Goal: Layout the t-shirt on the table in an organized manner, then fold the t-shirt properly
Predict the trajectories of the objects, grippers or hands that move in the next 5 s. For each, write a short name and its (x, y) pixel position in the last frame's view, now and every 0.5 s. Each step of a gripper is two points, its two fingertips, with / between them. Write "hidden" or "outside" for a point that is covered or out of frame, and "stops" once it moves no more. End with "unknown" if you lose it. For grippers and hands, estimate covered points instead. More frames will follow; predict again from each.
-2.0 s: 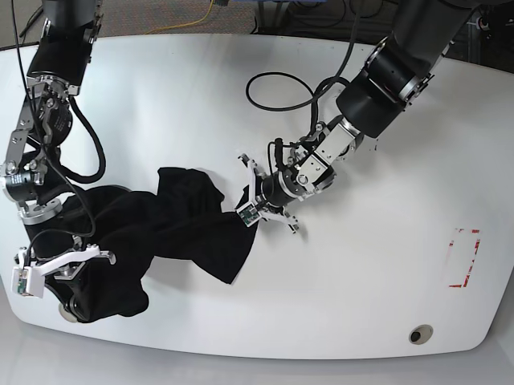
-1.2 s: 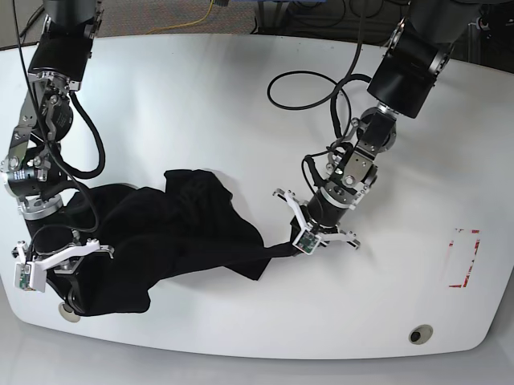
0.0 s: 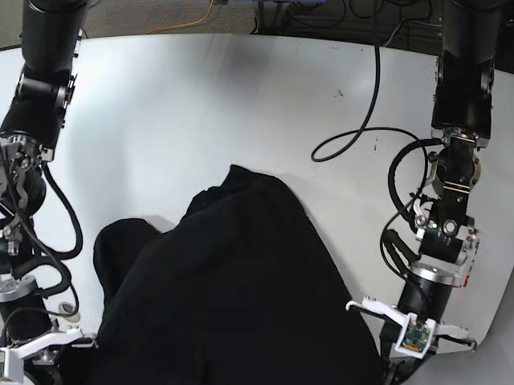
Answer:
black t-shirt: (226, 301) (246, 310) (266, 328) (266, 335) (254, 329) (249, 310) (253, 285) (253, 285) (250, 282) (234, 271) (222, 262)
robot's left gripper: outside outside outside outside outside outside (431, 351)/(430, 351) (431, 348)/(430, 348) (431, 353)/(430, 353) (439, 351)/(438, 351) (431, 356)/(430, 356)
robot's right gripper: outside outside outside outside outside (47, 376)/(45, 375) (61, 322)/(59, 322) (72, 340)/(71, 340) (70, 341)/(69, 340) (80, 352)/(79, 352) (119, 368)/(118, 368)

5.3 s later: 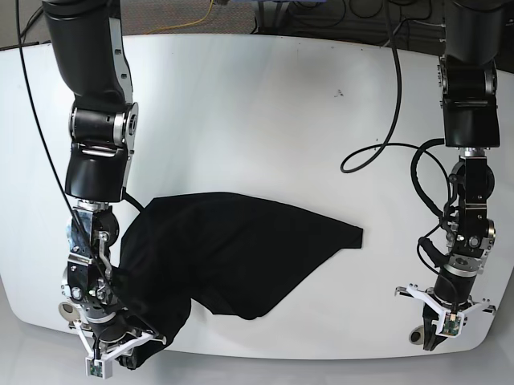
robot's left gripper: (430, 351)/(429, 351) (399, 323)/(395, 322) (395, 319)/(355, 303) (388, 302)/(349, 285) (387, 294)/(347, 277) (410, 297)/(369, 283) (437, 290)/(396, 282) (464, 282)/(424, 282) (463, 276)/(423, 275) (455, 268)/(416, 265) (455, 268)/(416, 265)
robot's right gripper: (129, 367)/(128, 367) (135, 358)/(134, 358) (135, 346)/(134, 345) (137, 351)/(136, 351) (166, 372)/(124, 366) (130, 332)/(84, 326) (131, 262)/(85, 255) (154, 233)/(112, 226) (153, 213)/(119, 201) (154, 213)/(124, 198) (176, 221)/(146, 210)

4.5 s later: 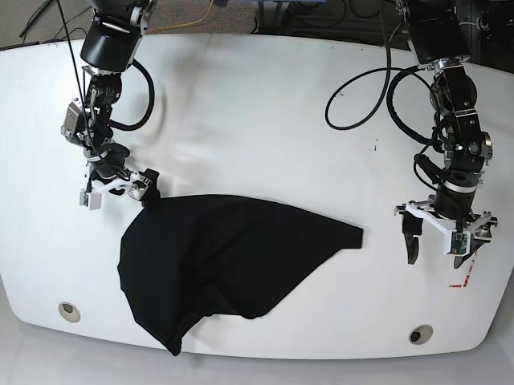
black t-shirt: (218, 256) (218, 256) (219, 257) (222, 259) (220, 256) (218, 250) (214, 234) (209, 209) (207, 195) stops
robot's left gripper: (455, 268)/(416, 265) (455, 268)/(416, 265) (455, 268)/(416, 265) (456, 269)/(417, 265) (458, 264)/(419, 261) (458, 248)/(410, 243) (443, 244)/(398, 242) (408, 234)/(362, 224) (392, 226)/(349, 215) (371, 220)/(331, 205) (356, 211)/(334, 203)
robot's right gripper: (154, 213)/(124, 198) (176, 221)/(146, 210) (174, 222)/(157, 215) (165, 218)/(165, 217) (166, 208)/(165, 208) (165, 198)/(165, 198) (166, 179)/(165, 179) (168, 147)/(168, 147) (163, 133)/(162, 133) stops

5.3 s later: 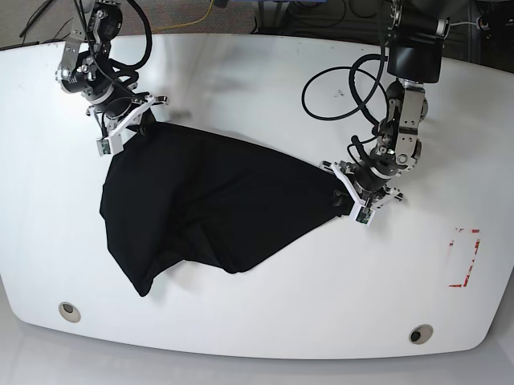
black t-shirt: (206, 197) (215, 201) (225, 201) (221, 229) (216, 257) (216, 280) (233, 285) (249, 269) (271, 225) (282, 219) (289, 216)
robot's left gripper: (349, 210)/(338, 206) (356, 204)/(354, 203) (373, 209)/(371, 208) (383, 275)/(380, 274) (385, 335)/(382, 334) (394, 383)/(391, 383) (402, 383)/(399, 383) (424, 352)/(421, 351) (444, 276)/(441, 275) (458, 231)/(456, 230) (453, 226)/(451, 225)
robot's right gripper: (153, 137)/(152, 137) (153, 142)/(153, 142) (141, 151)/(141, 151) (128, 211)/(127, 211) (103, 271)/(103, 271) (99, 328)/(99, 328) (108, 309)/(108, 309) (140, 257)/(139, 257) (170, 194)/(169, 194) (185, 171)/(172, 171) (181, 154)/(148, 156)

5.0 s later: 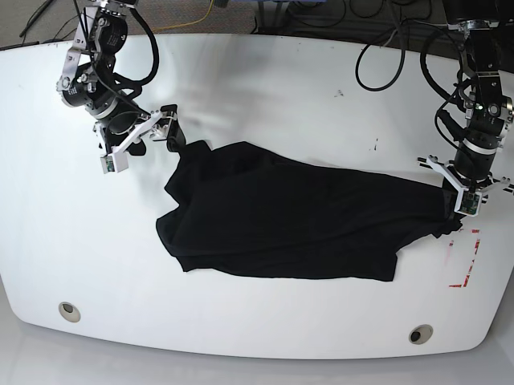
black t-shirt: (289, 216) (289, 216) (289, 216) (289, 216) (289, 216) (289, 216) (289, 215) (287, 214) (289, 213) (292, 227) (281, 255)
robot's left gripper: (453, 226)/(451, 225) (452, 226)/(450, 225) (448, 226)/(446, 225) (448, 226)/(446, 225) (448, 226)/(446, 225) (448, 226)/(446, 225) (448, 226)/(446, 225) (448, 227)/(446, 226) (452, 241)/(449, 240) (466, 286)/(464, 285) (471, 329)/(468, 329)
robot's right gripper: (181, 154)/(148, 156) (181, 157)/(150, 158) (187, 165)/(158, 165) (204, 166)/(178, 164) (206, 155)/(188, 153) (204, 154)/(191, 152) (198, 157)/(198, 157) (178, 150)/(178, 151) (178, 150)/(177, 150) (133, 193)/(132, 193) (109, 241)/(108, 241)

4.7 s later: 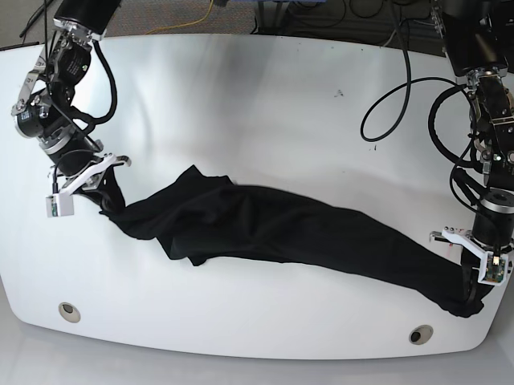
black t-shirt: (293, 237) (273, 267) (269, 291) (273, 313) (273, 317) (296, 314) (269, 298) (256, 246) (270, 214) (268, 201) (276, 181)
robot's left gripper: (475, 307)/(472, 306) (462, 340)/(459, 339) outside outside outside outside outside (471, 285)/(458, 282) (446, 209)/(434, 206) (449, 159)/(437, 157) (475, 139)/(464, 137)
robot's right gripper: (118, 213)/(117, 213) (99, 265)/(98, 265) (86, 344)/(85, 344) outside outside outside (51, 352)/(50, 352) (69, 253)/(69, 253) (116, 178)/(115, 178) (127, 130)/(126, 130) (130, 96)/(129, 96)

